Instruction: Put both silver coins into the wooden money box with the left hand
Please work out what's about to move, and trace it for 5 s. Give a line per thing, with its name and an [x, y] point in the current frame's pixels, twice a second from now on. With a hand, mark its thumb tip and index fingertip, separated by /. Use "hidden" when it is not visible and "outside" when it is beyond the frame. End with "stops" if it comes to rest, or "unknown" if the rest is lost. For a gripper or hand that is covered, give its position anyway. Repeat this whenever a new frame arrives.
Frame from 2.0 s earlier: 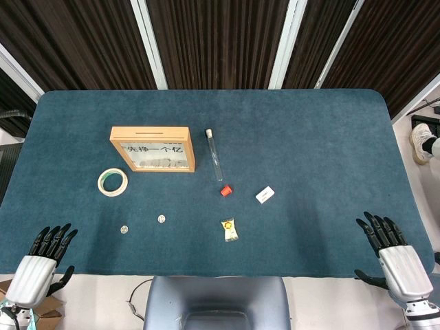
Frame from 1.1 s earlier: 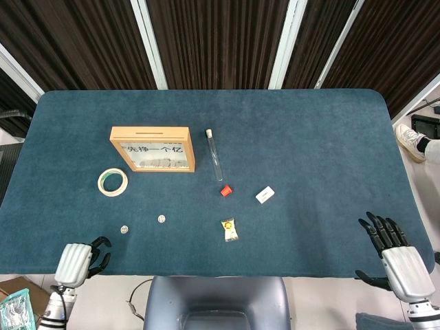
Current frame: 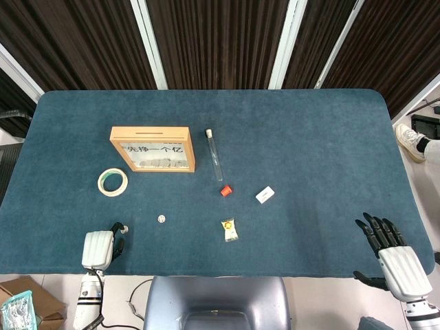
silver coin: [124, 230] [124, 230] [124, 230] [124, 230] [124, 230] [125, 230] [125, 229] [125, 229] [125, 229] [126, 227] [122, 208]
left robot hand: [122, 239]/[123, 229] [122, 237]/[123, 227] [123, 234]/[124, 227] [123, 233]/[124, 227] [124, 232]/[128, 228] [125, 231]/[128, 228] [125, 230]/[126, 228] [124, 230]/[124, 228] [124, 230]/[123, 228] [125, 228]/[124, 226] [121, 209]/[120, 207]
right robot hand: [354, 272]/[356, 220] [355, 272]/[357, 220] [355, 272]/[357, 219] [355, 272]/[358, 219] [358, 271]/[362, 219] [360, 271]/[364, 219] [360, 271]/[365, 219] stops

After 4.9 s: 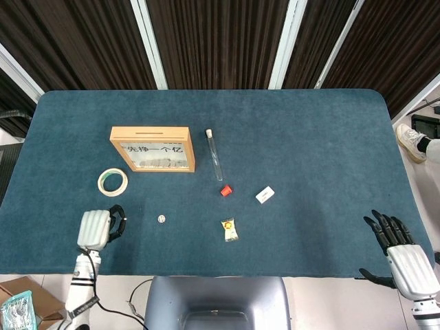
silver coin: [125, 219] [108, 166] [136, 138] [144, 131] [147, 130] [148, 132] hidden hidden hidden hidden hidden
left robot hand: [124, 220]/[124, 217] [107, 167]/[106, 164] [134, 139]/[133, 136] [143, 131]/[142, 129] [145, 131]/[144, 128] [147, 133]/[146, 130] [151, 136]/[153, 123] [151, 180]/[154, 167] [152, 218]/[156, 209] [155, 227]/[159, 218] [155, 226]/[159, 216]
right robot hand: [360, 270]/[364, 217] [362, 263]/[368, 211] [367, 256]/[376, 205] [371, 255]/[381, 203] [375, 255]/[387, 203] [376, 255]/[389, 203] [375, 255]/[388, 204] [371, 260]/[381, 208] stops

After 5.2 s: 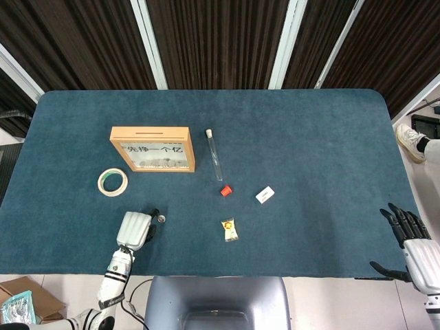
silver coin: [162, 219] [162, 219] [162, 219] [162, 219] [162, 221] [162, 222] [162, 221] [160, 209] [152, 166] [151, 131] [152, 129]
left robot hand: [155, 225]/[159, 215] [156, 225]/[159, 215] [158, 225]/[163, 217] [159, 223]/[164, 217] [161, 223]/[162, 220] [161, 223]/[162, 220] [160, 222]/[162, 219] [160, 210]/[160, 207] [151, 167]/[150, 164] [150, 133]/[149, 129] [152, 131]/[151, 127]
right robot hand: [371, 263]/[381, 210] [371, 263]/[381, 210] [373, 263]/[384, 210] [375, 263]/[386, 210] [377, 263]/[388, 210] [377, 263]/[389, 210] [376, 263]/[388, 210] [377, 263]/[389, 210] [377, 261]/[388, 208] [375, 257]/[386, 206] [376, 255]/[389, 204]

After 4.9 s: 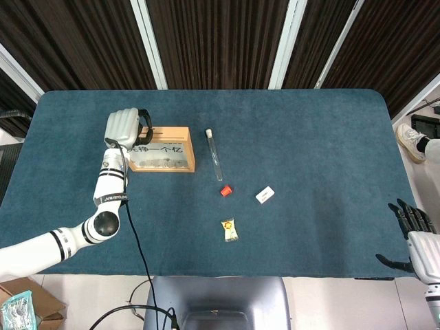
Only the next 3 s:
left robot hand: [151, 130]/[151, 126] [153, 133]/[152, 130] [153, 135]/[152, 132] [151, 134]/[151, 127] [144, 143]/[148, 119] [108, 198]/[113, 161] [57, 259]/[58, 223]
right robot hand: [376, 255]/[388, 204] [377, 256]/[390, 204] [378, 256]/[390, 204] [378, 256]/[391, 204] [377, 258]/[389, 206] [371, 264]/[380, 211] [368, 268]/[375, 216]

